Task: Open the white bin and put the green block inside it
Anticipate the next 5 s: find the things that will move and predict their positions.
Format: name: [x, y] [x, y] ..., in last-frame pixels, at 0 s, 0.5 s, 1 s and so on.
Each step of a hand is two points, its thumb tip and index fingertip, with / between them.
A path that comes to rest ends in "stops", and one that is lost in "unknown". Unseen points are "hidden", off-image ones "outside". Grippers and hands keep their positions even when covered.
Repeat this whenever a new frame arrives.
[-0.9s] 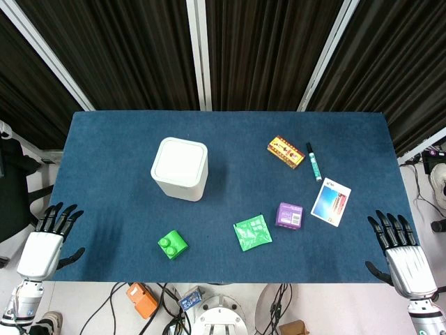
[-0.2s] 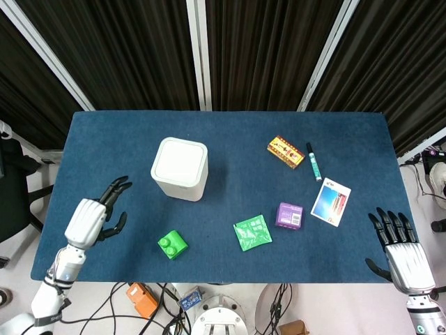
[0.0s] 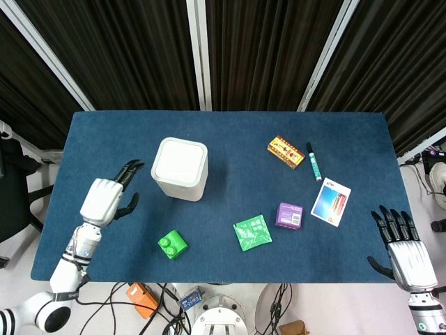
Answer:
green block: [173, 244] [173, 244] [173, 244] [173, 244] [173, 244] [171, 245] [163, 247] [160, 246] [168, 218] [171, 165] [177, 173]
left robot hand: [137, 193]/[144, 164] [167, 195]/[176, 168] [172, 196]/[180, 173] [171, 222]/[181, 189] [175, 248]/[188, 208] [178, 263]/[193, 223] [166, 261]/[181, 223] [164, 259]/[172, 230] [175, 228]/[181, 200] [180, 174]/[182, 144] [185, 179]/[190, 141]

